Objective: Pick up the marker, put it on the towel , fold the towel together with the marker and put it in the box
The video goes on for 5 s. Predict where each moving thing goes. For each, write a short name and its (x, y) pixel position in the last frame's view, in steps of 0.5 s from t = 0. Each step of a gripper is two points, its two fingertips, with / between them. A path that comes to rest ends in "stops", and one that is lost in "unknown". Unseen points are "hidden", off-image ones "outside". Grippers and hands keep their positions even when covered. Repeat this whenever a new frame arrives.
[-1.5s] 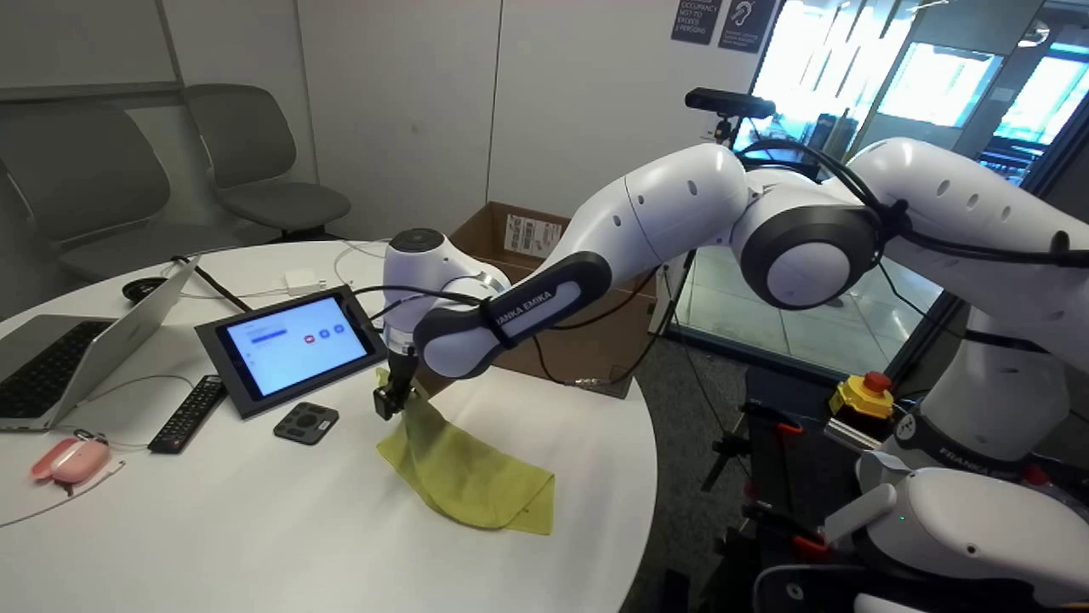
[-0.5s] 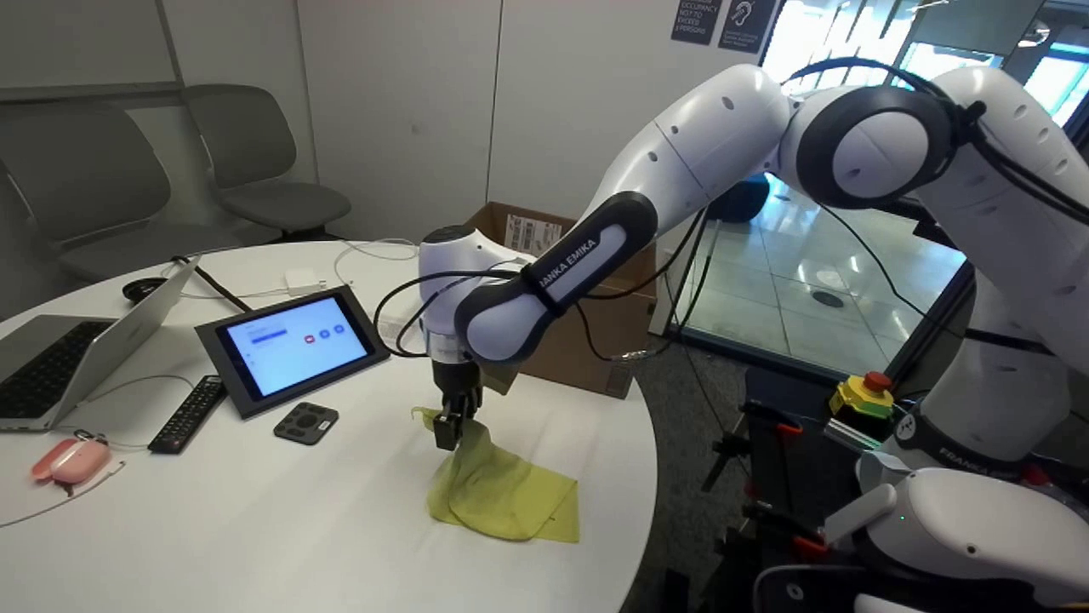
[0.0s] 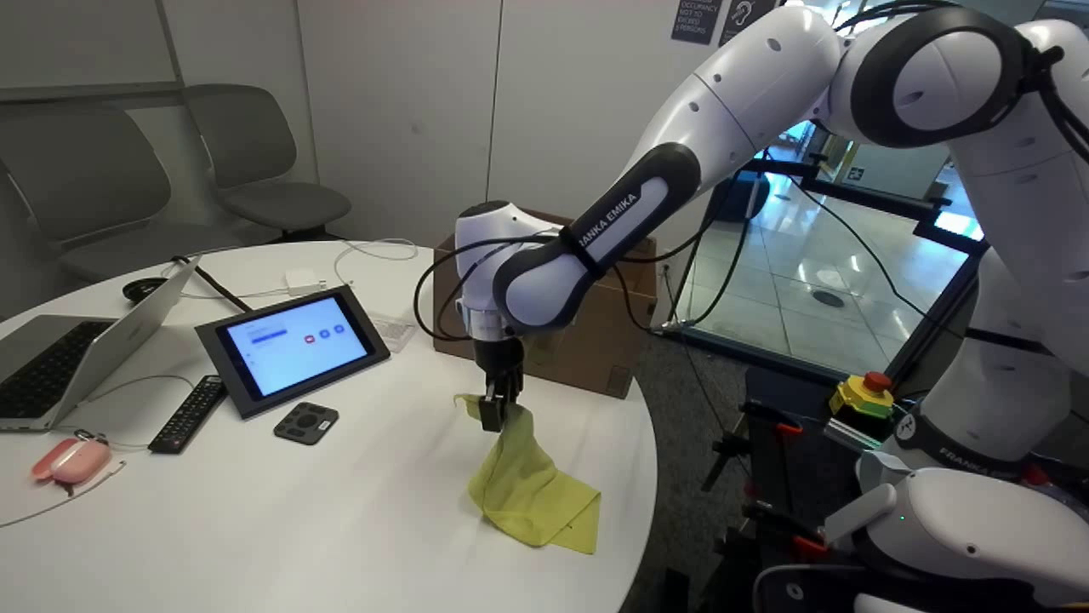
yellow-green towel: (529, 489) (497, 477) (465, 464) (446, 459) (451, 468) (450, 464) stops
gripper: (508, 422)/(507, 425) (460, 369)/(458, 371) (442, 362)/(439, 363) (462, 444)/(459, 447) (482, 467)/(480, 470) (478, 445)/(474, 449) (467, 421)/(443, 440) (469, 413)/(432, 441) (482, 436)/(446, 468) (489, 447)/(453, 478) (486, 451)/(450, 480)

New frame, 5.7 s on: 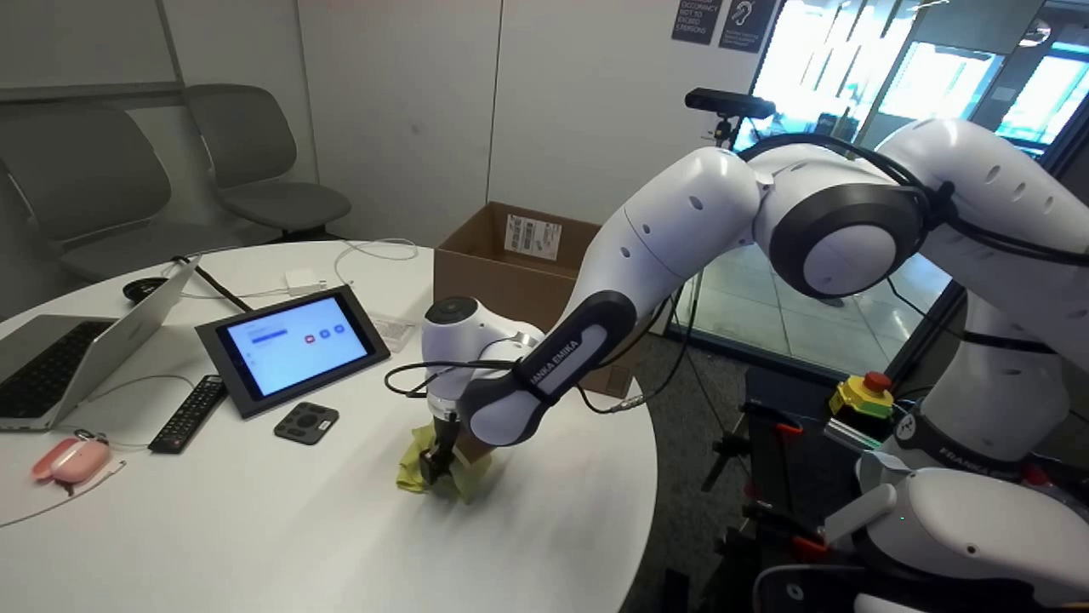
yellow-green towel: (442, 463) (451, 431) (460, 399) (485, 322) (525, 251) (556, 231) (574, 241) (578, 257) hidden hidden hidden
gripper: (468, 464)/(453, 475) (465, 465)/(461, 468) (473, 409)/(469, 412) (496, 329)/(492, 331) (536, 254)/(532, 255) (575, 220)/(571, 220) (579, 245)/(575, 245) (586, 260)/(581, 260) (597, 259)/(570, 258) (599, 238)/(559, 237) (597, 207)/(554, 211)

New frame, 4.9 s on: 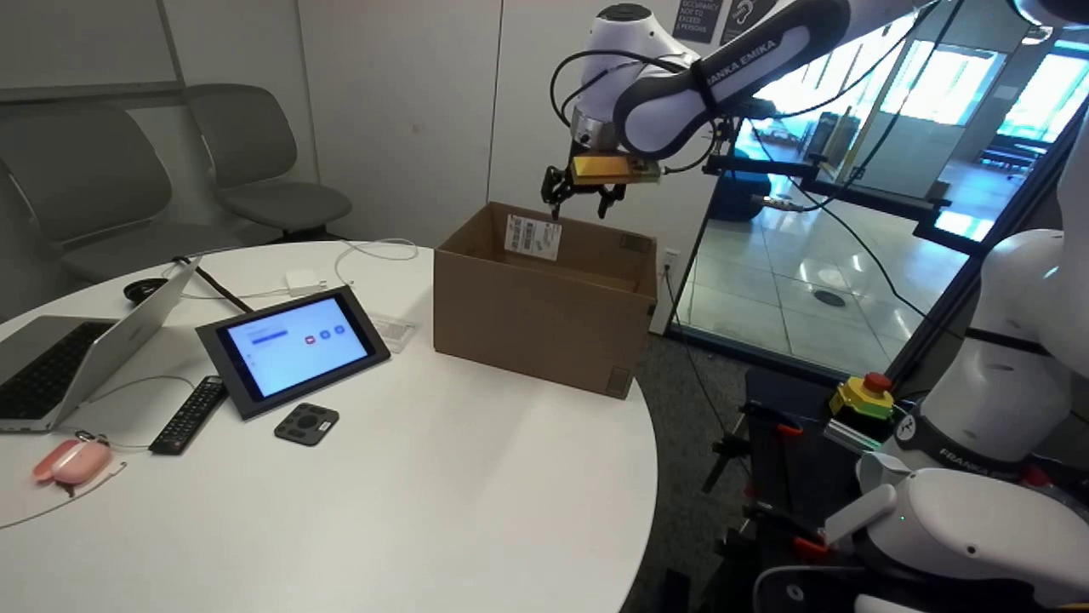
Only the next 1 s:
gripper: (598, 212)/(556, 215) (603, 204)/(561, 214) (650, 197)/(614, 212)

